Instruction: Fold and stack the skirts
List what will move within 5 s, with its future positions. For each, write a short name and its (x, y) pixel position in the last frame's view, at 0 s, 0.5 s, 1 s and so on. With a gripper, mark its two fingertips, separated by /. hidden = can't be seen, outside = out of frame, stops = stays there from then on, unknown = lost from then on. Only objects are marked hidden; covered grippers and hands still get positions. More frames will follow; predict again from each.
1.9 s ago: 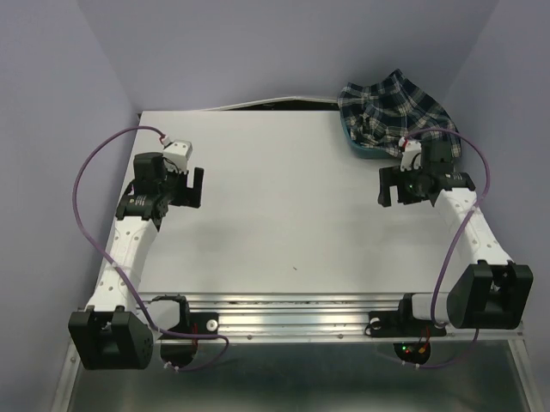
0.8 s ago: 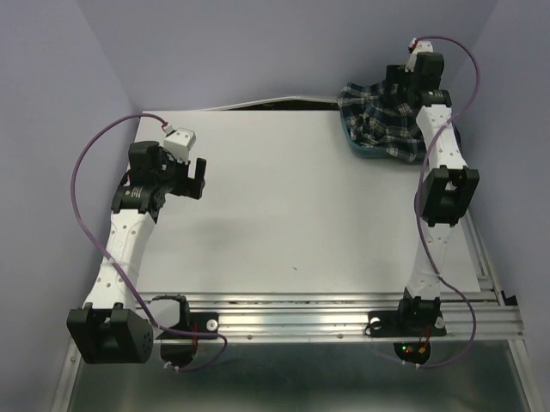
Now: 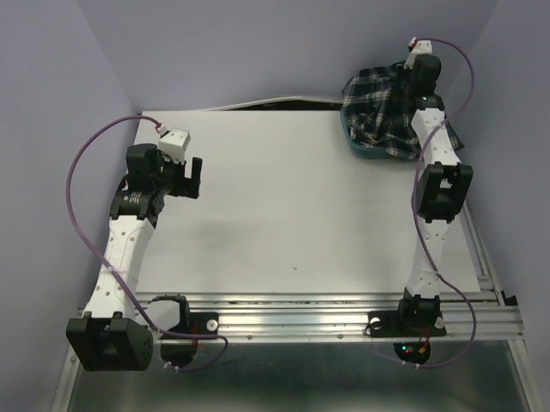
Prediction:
navy plaid skirt: (397, 112) (354, 100) (302, 161) (282, 222) (289, 223) (291, 223) (293, 222) (298, 210) (296, 207) (290, 206) (278, 172)
robot's left gripper: (170, 174)/(199, 181) (160, 163)/(191, 166) (150, 156)/(182, 161) (196, 206)/(211, 232) (263, 253)/(256, 281) (293, 281)/(282, 305) (295, 285)/(292, 292) (276, 233)/(276, 233) (243, 209)/(243, 209) (239, 204)/(239, 204) (203, 136)/(203, 136)
robot's right gripper: (400, 81)/(400, 81) (377, 16)/(377, 16) (334, 99)/(334, 98) (343, 214)/(343, 213) (352, 209)/(352, 209) (354, 213)/(355, 212) (352, 224)/(363, 215) (351, 219)/(361, 210) (347, 208)/(358, 198) (335, 202)/(337, 201) (350, 125)/(350, 125)

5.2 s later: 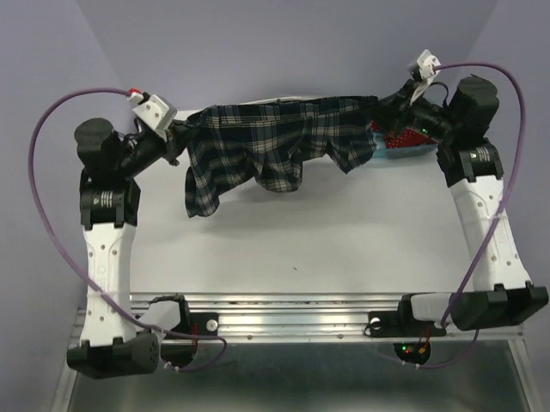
navy plaid skirt: (271, 143) (288, 191) (275, 179) (294, 125) (264, 131) (277, 169) (288, 206) (283, 212) (283, 213) (282, 212) (270, 204)
robot's left gripper: (195, 124)/(195, 124) (182, 177)/(182, 177) (239, 161)/(239, 161) (212, 102)/(212, 102) (182, 84)/(182, 84) (192, 155)/(192, 155) (206, 151)/(209, 152) (175, 142)/(196, 143) (201, 199)/(212, 202) (212, 212)/(219, 213) (209, 144)/(223, 147)
robot's right gripper: (368, 104)/(368, 104) (400, 124)/(400, 124) (328, 130)/(328, 130) (356, 58)/(356, 58) (363, 58)/(363, 58) (377, 119)/(377, 118) (353, 125)/(354, 124) (330, 141)/(350, 132) (347, 192)/(356, 184) (349, 234)/(355, 228) (295, 210)/(300, 205)

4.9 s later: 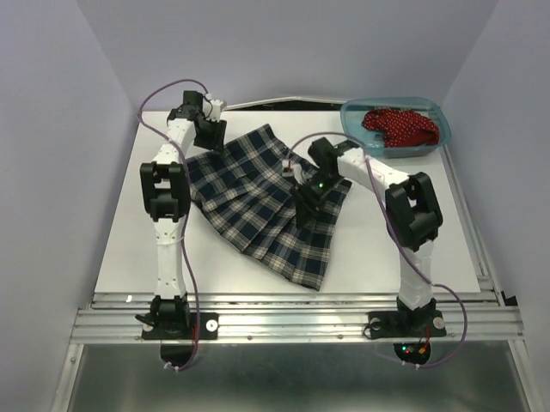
navy plaid skirt: (270, 204) (269, 203) (271, 210) (274, 217) (276, 223) (277, 228) (278, 230) (278, 230) (278, 230) (278, 230) (277, 222)
robot's left gripper: (212, 148)/(224, 151) (214, 162)/(227, 168) (226, 206)/(236, 210) (234, 205)/(240, 211) (240, 158)/(249, 167) (243, 179)/(252, 186) (213, 114)/(228, 120) (216, 135)/(231, 137) (213, 140)/(227, 142) (225, 150)/(229, 150) (222, 137)/(222, 137)
robot's right gripper: (298, 227)/(302, 222) (316, 188)/(323, 182) (337, 226)/(341, 221) (330, 228)/(334, 223) (325, 195)/(331, 190) (329, 209)/(334, 204) (317, 135)/(333, 126) (315, 150)/(330, 146) (317, 158)/(330, 151) (319, 162)/(325, 157) (321, 160)/(321, 160)

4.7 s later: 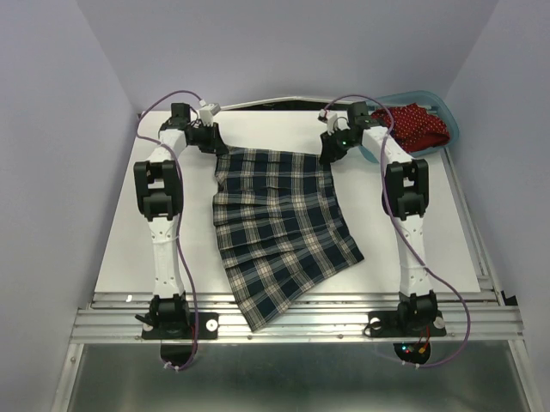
navy plaid skirt: (278, 230) (277, 218) (277, 214) (278, 222) (277, 224) (276, 225) (269, 206) (261, 182) (261, 189) (263, 204) (264, 209)
robot's left gripper: (229, 151)/(229, 151) (219, 126)/(219, 126) (218, 152)/(218, 152) (199, 138)/(213, 147) (230, 122)/(241, 137) (233, 143)/(242, 158) (236, 154)/(236, 154) (220, 112)/(220, 112) (222, 177)/(222, 178) (204, 180)/(223, 207) (231, 214)/(238, 233)
robot's right gripper: (321, 162)/(323, 160) (319, 153)/(319, 153) (320, 145)/(320, 145) (323, 159)/(323, 159) (323, 159)/(323, 159) (323, 159)/(323, 159) (320, 155)/(320, 155) (319, 126)/(319, 126) (326, 168)/(326, 168) (333, 200)/(339, 176) (328, 217)/(329, 198)

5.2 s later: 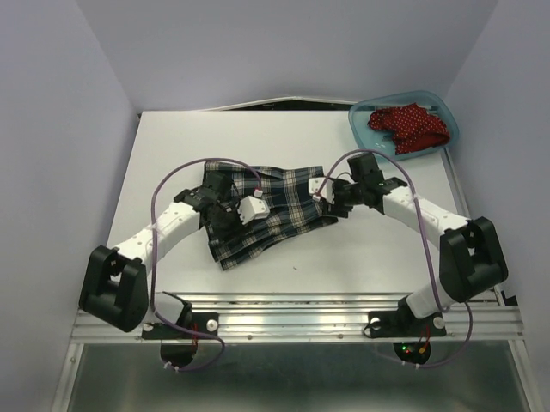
navy plaid skirt: (264, 209) (264, 209) (266, 192) (267, 189) (272, 195) (275, 197) (275, 195) (275, 192) stops
robot's left gripper: (234, 229)/(238, 242) (236, 245)/(238, 248) (225, 203)/(229, 213) (233, 185)/(242, 195) (230, 192)/(237, 197) (222, 157)/(237, 170) (252, 207)/(260, 233) (241, 200)/(258, 225) (241, 201)/(261, 221) (245, 202)/(264, 223) (256, 226)/(262, 254)
robot's right gripper: (324, 212)/(323, 195) (322, 222)/(322, 221) (308, 183)/(309, 180) (310, 186)/(312, 184) (311, 223)/(312, 221) (304, 224)/(307, 220) (307, 258)/(310, 257) (312, 227)/(318, 208) (333, 262)/(329, 234) (318, 248)/(313, 232) (312, 240)/(312, 240)

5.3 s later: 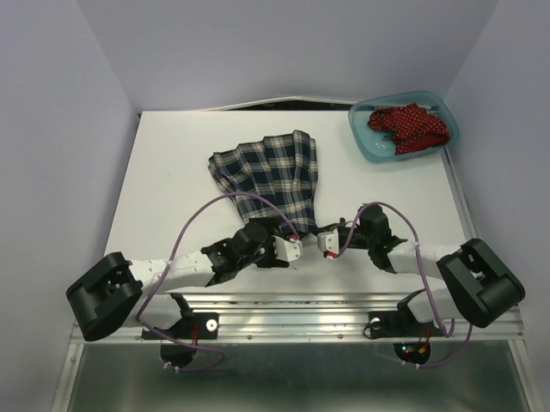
navy plaid skirt: (272, 183) (271, 181) (271, 179) (271, 179) (272, 187) (276, 201) (277, 213) (276, 223) stops
robot's left gripper: (271, 220)/(277, 247) (287, 224)/(293, 252) (283, 223)/(290, 247) (280, 218)/(286, 232) (273, 231)/(275, 236) (278, 258)/(278, 258) (284, 262)/(284, 262) (279, 211)/(279, 211) (276, 206)/(276, 206) (276, 210)/(276, 211) (275, 201)/(275, 212)
robot's right gripper: (310, 231)/(310, 231) (311, 230)/(311, 230) (307, 217)/(307, 217) (307, 216)/(307, 216) (325, 202)/(337, 182) (296, 137)/(306, 125) (271, 191)/(273, 185) (275, 211)/(275, 209) (275, 212)/(275, 211) (272, 201)/(274, 198) (284, 177)/(288, 173)

